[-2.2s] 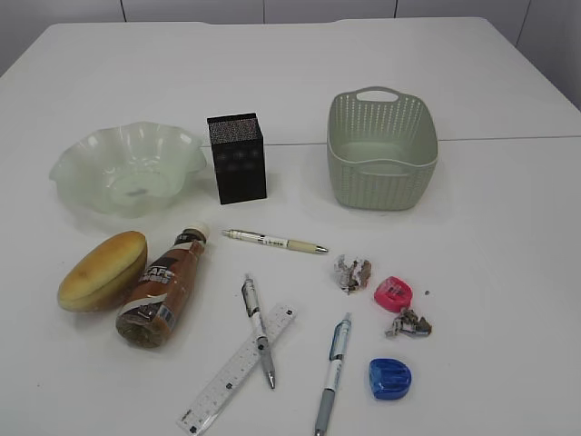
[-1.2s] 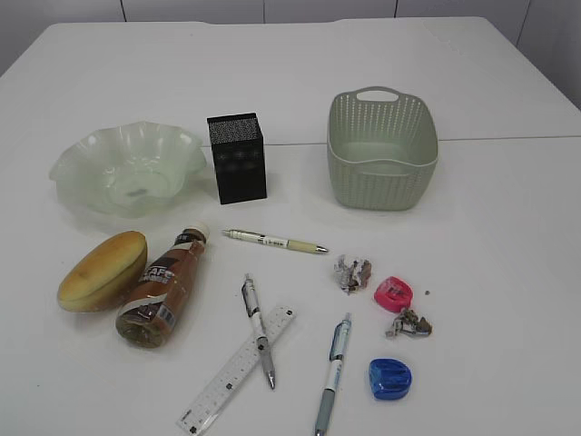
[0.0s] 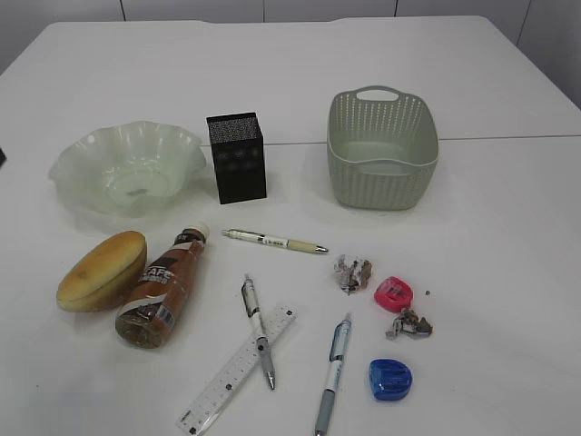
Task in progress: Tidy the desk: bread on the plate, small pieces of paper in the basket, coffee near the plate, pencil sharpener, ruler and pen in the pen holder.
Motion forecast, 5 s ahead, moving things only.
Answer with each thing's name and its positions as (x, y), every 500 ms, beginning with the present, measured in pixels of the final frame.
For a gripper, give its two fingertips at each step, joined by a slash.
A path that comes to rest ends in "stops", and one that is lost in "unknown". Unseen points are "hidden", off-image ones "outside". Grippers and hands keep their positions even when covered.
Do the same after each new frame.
bread roll: (103, 272) (103, 272) (103, 272) (103, 272) (101, 273) (99, 274) (92, 270) (93, 208) (97, 127) (108, 138) (118, 150)
robot's left gripper: outside (20, 189)/(67, 198) (59, 231)/(106, 241) (77, 253)/(121, 264) (87, 272)/(129, 282) (98, 280)/(118, 285) (90, 293)/(105, 296) (87, 241)/(104, 243) (99, 121)/(116, 122) (108, 132)/(123, 132) (109, 145)/(144, 145)
robot's right gripper: outside (514, 186)/(573, 193) (511, 187)/(569, 194) (510, 187)/(569, 195) (507, 182)/(566, 190) (508, 182)/(566, 189) (514, 183)/(572, 189) (514, 183)/(573, 190) (515, 184)/(576, 194) (515, 184)/(577, 197) (508, 181)/(571, 199)

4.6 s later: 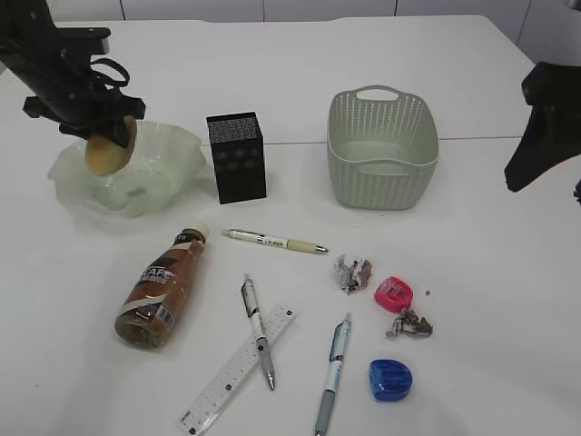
bread roll: (112, 144) (119, 152) (127, 160) (131, 163) stops
robot's left gripper: (112, 140)/(127, 140) (107, 142)/(147, 142) (107, 141)/(147, 140) (63, 131)/(106, 130) (39, 134)/(84, 134) (1, 63)/(49, 60) outside/(33, 29) stops
robot's right gripper: (515, 184)/(577, 198) (507, 181)/(571, 200) (507, 181)/(570, 200) (508, 183)/(571, 199) (462, 150)/(518, 162) (370, 168)/(418, 174) (349, 215)/(394, 217) (341, 241)/(383, 235) (339, 263)/(379, 254) (333, 268)/(372, 259) (332, 268)/(371, 260)

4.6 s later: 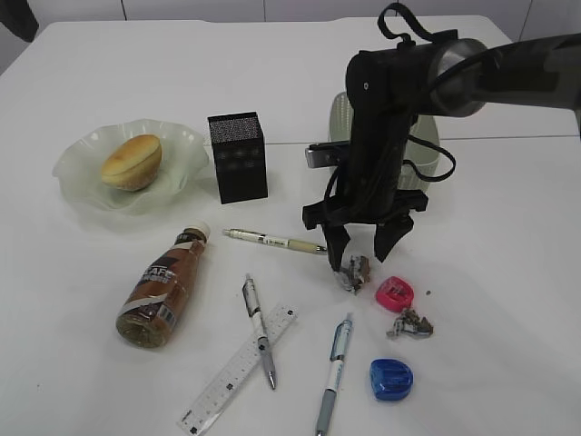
crumpled paper scrap: (353, 273) (353, 273) (353, 273) (353, 274) (354, 276) (359, 265) (381, 205) (403, 144) (418, 100) (398, 134) hidden
robot's right gripper: (332, 268)/(372, 260) (330, 268)/(369, 260) (327, 269)/(367, 262) (328, 280)/(367, 273) (331, 279)/(364, 273) (350, 276)/(351, 276) (345, 248)/(345, 248) (358, 119)/(359, 119) (413, 97)/(414, 97) (391, 130)/(402, 131) (371, 126)/(411, 127)

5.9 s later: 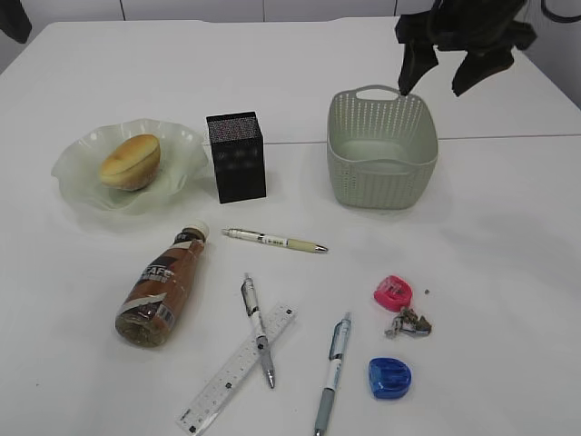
robot's right gripper: (402, 90)/(449, 90) (433, 170)/(491, 170) (394, 268)/(451, 263) (389, 321)/(443, 313) (389, 328)/(440, 319) (387, 326)/(438, 317) (387, 329)/(438, 320) (386, 339)/(437, 330) (380, 330)/(430, 321) (387, 335)/(433, 327) (395, 332)/(423, 327)

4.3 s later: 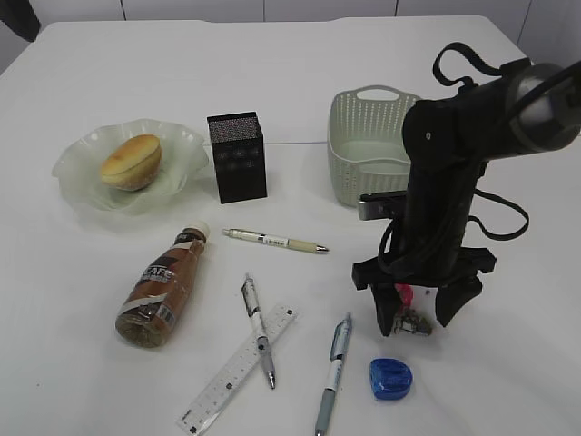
crumpled paper scrap: (409, 323) (413, 322) (417, 321) (422, 319) (426, 306) (416, 254) (398, 175) (392, 104) (396, 108) (384, 147) (376, 170)
robot's right gripper: (384, 335)/(435, 325) (393, 332)/(425, 327) (405, 330)/(419, 327) (422, 333)/(422, 333) (434, 322)/(434, 322) (434, 302)/(434, 302) (400, 197)/(400, 197) (395, 113)/(395, 113) (396, 121)/(396, 121) (387, 134)/(387, 134) (364, 127)/(398, 128)

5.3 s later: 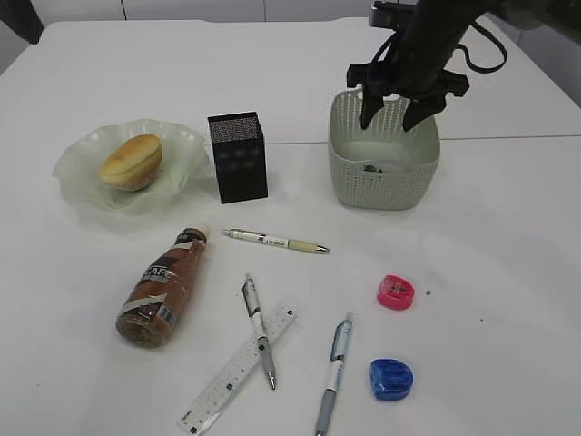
brown coffee bottle: (162, 289) (162, 289) (162, 289) (162, 289) (162, 289) (162, 289) (160, 289) (155, 289) (128, 304) (65, 275) (47, 233)
robot's left gripper: outside/(36, 31) (72, 65)/(119, 63) (128, 149)/(172, 149) (160, 212)/(201, 214) (164, 240)/(204, 242) (164, 258)/(203, 262) (169, 260)/(199, 263) (177, 262)/(194, 264) (156, 275)/(173, 278) (95, 235)/(115, 238) (54, 188)/(76, 191)
robot's right gripper: (362, 125)/(399, 127) (371, 67)/(412, 71) (404, 52)/(452, 58) (409, 38)/(458, 45) stops

